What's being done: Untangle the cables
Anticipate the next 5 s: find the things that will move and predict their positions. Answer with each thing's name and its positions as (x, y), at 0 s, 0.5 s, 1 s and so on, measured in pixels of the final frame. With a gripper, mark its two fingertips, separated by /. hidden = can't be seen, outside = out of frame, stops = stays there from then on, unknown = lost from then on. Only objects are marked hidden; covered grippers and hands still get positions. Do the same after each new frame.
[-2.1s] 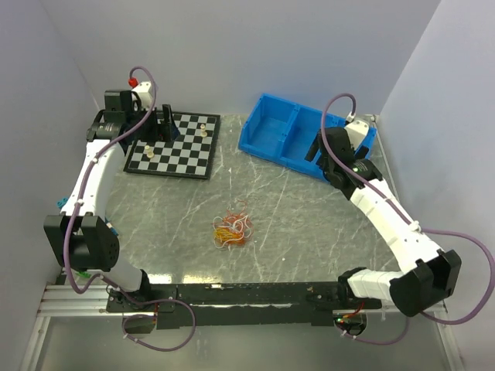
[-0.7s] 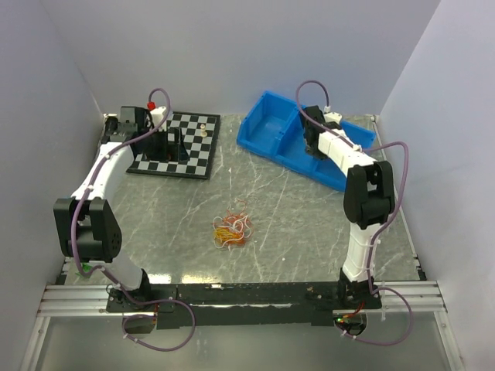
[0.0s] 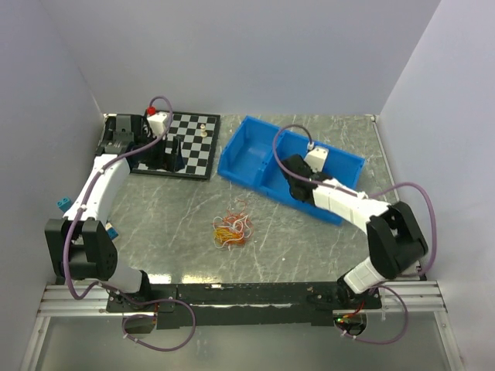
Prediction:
blue three-compartment bin: (291, 170) (274, 191) stops
red-orange cable: (237, 230) (236, 234) (236, 234) (236, 234) (239, 239) (252, 254) (255, 256) (255, 256) (256, 256) (249, 250) (245, 250)
red-orange cable: (235, 219) (233, 227) (233, 227) (233, 227) (237, 232) (248, 246) (248, 247) (248, 247) (248, 247) (238, 239) (236, 238)
white cable: (233, 230) (230, 233) (230, 233) (231, 234) (234, 239) (248, 253) (251, 254) (251, 254) (252, 253) (243, 246) (237, 245)
yellow cable: (227, 234) (225, 242) (225, 242) (225, 242) (228, 248) (243, 265) (247, 267) (247, 267) (248, 267) (236, 259) (233, 259)
robot's left gripper: (163, 161)/(185, 166) (168, 167)/(188, 174) (188, 187)/(205, 202) (192, 199)/(208, 215) (197, 202)/(212, 218) (216, 214)/(227, 234) (230, 227)/(236, 244) (234, 238)/(237, 248) (235, 248)/(235, 248) (221, 239)/(221, 239) (219, 239)/(219, 239)
robot's right gripper: (303, 186)/(309, 188) (294, 207)/(301, 207) (273, 222)/(290, 220) (245, 241)/(257, 236) (247, 252)/(247, 252) (271, 271)/(271, 271) (276, 268)/(276, 268) (276, 265)/(276, 265) (277, 265)/(277, 265) (276, 264)/(284, 262) (250, 263)/(260, 256)

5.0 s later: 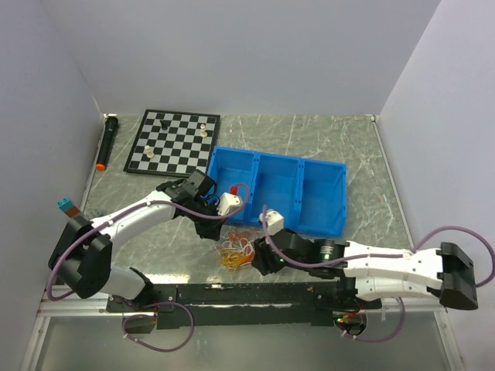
red-orange cable: (245, 250) (239, 250) (239, 250) (239, 249) (237, 249) (240, 246) (245, 242) (255, 240) (262, 245) (257, 254) (254, 254)
red-orange cable: (237, 238) (233, 239) (233, 239) (231, 240) (230, 240) (232, 238) (234, 236) (226, 233) (219, 235) (215, 235) (214, 233)
white cable: (237, 245) (232, 246) (232, 246) (231, 245) (230, 245) (233, 243) (238, 240) (245, 237) (247, 238) (239, 242) (234, 243)
yellow cable: (234, 259) (231, 260) (231, 260) (231, 260) (230, 260) (230, 257) (230, 252) (236, 244) (247, 251) (244, 261) (242, 263)
robot's left gripper: (219, 239)/(219, 239) (219, 240)/(219, 240) (219, 241)/(219, 241) (218, 239)/(218, 239) (219, 239)/(219, 239) (219, 239)/(219, 239) (216, 237)/(216, 237) (194, 230)/(194, 230) (168, 235)/(168, 235) (160, 226)/(160, 226) (171, 214)/(171, 214)
robot's right gripper: (252, 263)/(263, 256) (236, 266)/(244, 257) (239, 258)/(239, 258) (240, 262)/(247, 256) (239, 261)/(243, 257) (243, 256)/(243, 256) (256, 249)/(256, 249) (298, 231)/(298, 231) (329, 212)/(329, 212) (341, 202)/(341, 202) (261, 251)/(276, 241)

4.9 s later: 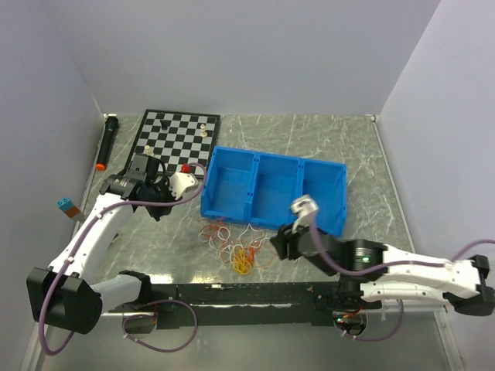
red-orange cable: (254, 254) (253, 254) (253, 254) (253, 254) (253, 254) (253, 255) (253, 255) (254, 254) (260, 246) (296, 220) (332, 206)
yellow cable: (242, 263) (242, 263) (242, 264) (242, 264) (242, 264) (242, 264) (242, 264) (243, 263) (243, 251) (239, 238) (241, 237)
robot's left gripper: (170, 212)/(170, 212) (173, 216)/(173, 216) (174, 219)/(174, 219) (174, 219)/(174, 219) (174, 219)/(174, 219) (175, 218)/(175, 218) (175, 217)/(175, 217) (174, 218)/(174, 218) (173, 219)/(173, 219) (168, 220)/(168, 220) (160, 224)/(160, 224)
robot's right gripper: (271, 238)/(284, 231) (243, 254)/(257, 244) (236, 248)/(248, 240) (236, 246)/(241, 242) (240, 244)/(240, 244) (242, 241)/(251, 234) (238, 248)/(246, 242) (241, 245)/(241, 245) (254, 232)/(254, 232) (305, 195)/(305, 195) (372, 176)/(372, 176)

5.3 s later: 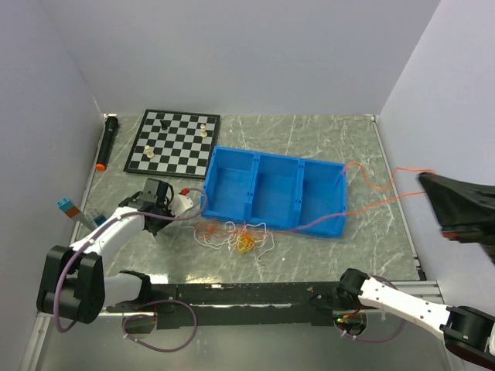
red-orange cable: (352, 204) (398, 197) (399, 194) (350, 205) (291, 233) (294, 253) (304, 265) (305, 265) (305, 257) (303, 216) (311, 191)
red-orange cable: (209, 229) (204, 227) (199, 226) stops
yellow cable: (244, 243) (250, 252) (245, 254) (240, 255) (241, 254) (241, 254) (241, 254) (241, 254) (242, 253) (247, 248) (247, 248)
robot's left gripper: (156, 226)/(156, 226) (155, 227)/(155, 227) (149, 227)/(149, 227) (150, 219)/(150, 219) (152, 216)/(152, 216) (154, 216)/(154, 216) (155, 216)/(155, 216) (155, 216)/(155, 216) (155, 217)/(155, 217) (153, 223)/(153, 223) (153, 224)/(153, 224)
robot's right gripper: (413, 167)/(413, 167) (471, 154)/(471, 154) outside (359, 163)/(359, 163) (325, 214)/(325, 214) (294, 233)/(312, 225) (269, 248)/(284, 239) (268, 244)/(272, 241) (278, 223)/(278, 223) (333, 194)/(333, 194) (320, 155)/(320, 155)

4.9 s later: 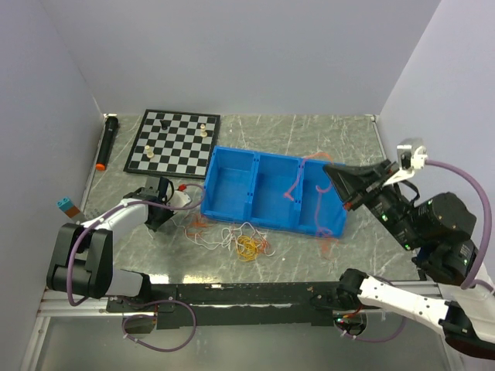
red-orange cable: (315, 197) (294, 159) (329, 166) (321, 171) (321, 192) (313, 202) (313, 197) stops
robot's left gripper: (153, 224)/(153, 224) (154, 223)/(154, 223) (156, 224)/(156, 224) (156, 223)/(156, 223) (157, 221)/(157, 221) (158, 221)/(158, 221) (166, 216)/(166, 216) (168, 218)/(168, 218) (163, 226)/(163, 226) stops
robot's right gripper: (321, 163)/(321, 163) (321, 120)/(321, 120) (336, 117)/(336, 117) (343, 132)/(343, 132) (337, 162)/(337, 162) (325, 173)/(342, 179) (266, 200)/(280, 196) (232, 234)/(244, 226) (201, 225)/(213, 216) (197, 224)/(208, 217) (208, 222)/(208, 222)

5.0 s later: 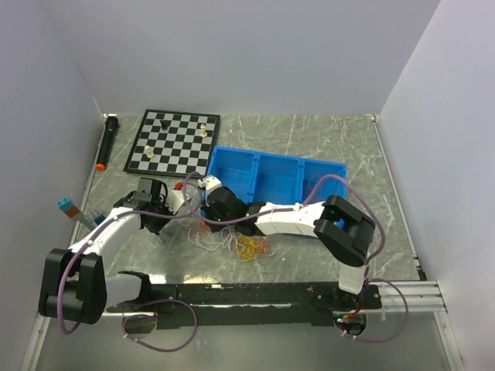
red-orange cable: (200, 229) (234, 207) (273, 183) (330, 173) (378, 165) (371, 166) (363, 167) (359, 163) (351, 158) (362, 147) (371, 144)
white cable: (228, 238) (234, 236) (238, 231) (243, 225) (247, 221) (242, 227) (236, 233) (234, 236) stops
yellow cable: (247, 248) (246, 248) (244, 249) (242, 254) (241, 257) stops
robot's left gripper: (161, 226)/(161, 226) (162, 226)/(162, 226) (161, 225)/(161, 225) (161, 223)/(161, 223) (157, 216)/(157, 216) (152, 210)/(152, 210) (161, 217)/(161, 217) (168, 214)/(168, 214) (174, 190)/(174, 190) (175, 192)/(175, 192) (175, 194)/(175, 194)
robot's right gripper: (206, 221)/(206, 221) (225, 197)/(225, 197) (291, 161)/(291, 161) (375, 138)/(375, 138) (440, 135)/(440, 135) outside (436, 119)/(436, 119) (365, 118)/(365, 118) (366, 115)/(366, 115) (392, 98)/(392, 98) (406, 86)/(406, 86)

